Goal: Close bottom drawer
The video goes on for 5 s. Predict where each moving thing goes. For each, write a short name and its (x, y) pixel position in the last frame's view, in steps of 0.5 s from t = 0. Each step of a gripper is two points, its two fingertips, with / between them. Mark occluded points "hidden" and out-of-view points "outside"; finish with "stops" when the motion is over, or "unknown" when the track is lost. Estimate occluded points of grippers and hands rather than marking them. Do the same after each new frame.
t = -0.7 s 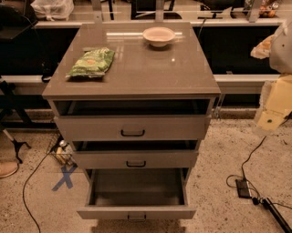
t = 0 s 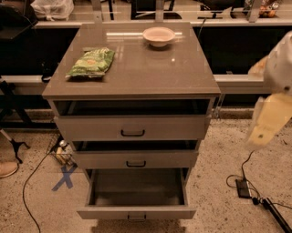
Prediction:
robot gripper with yellow fingers: (251, 147)/(250, 73) (207, 186)/(204, 162) (188, 202)/(184, 196) (177, 207)/(174, 203) (159, 216)/(156, 212) (146, 224)/(143, 220) (141, 226)/(139, 223) (142, 226)/(140, 222) (147, 225)/(146, 222) (153, 225)/(152, 221) (157, 224)/(156, 220)

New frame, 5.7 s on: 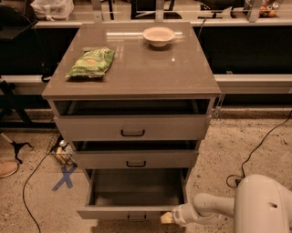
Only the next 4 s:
gray drawer with black handle: (137, 195) (137, 191) (137, 187) (137, 183) (137, 179) (137, 176) (137, 174) stops
robot gripper with yellow fingers: (162, 222)/(162, 218) (161, 218)/(160, 214) (160, 214)/(159, 210) (158, 210)/(158, 206) (156, 204)/(156, 200) (154, 198)/(154, 195) (155, 194)/(155, 190) (158, 189)/(157, 186) (158, 187)/(158, 184)

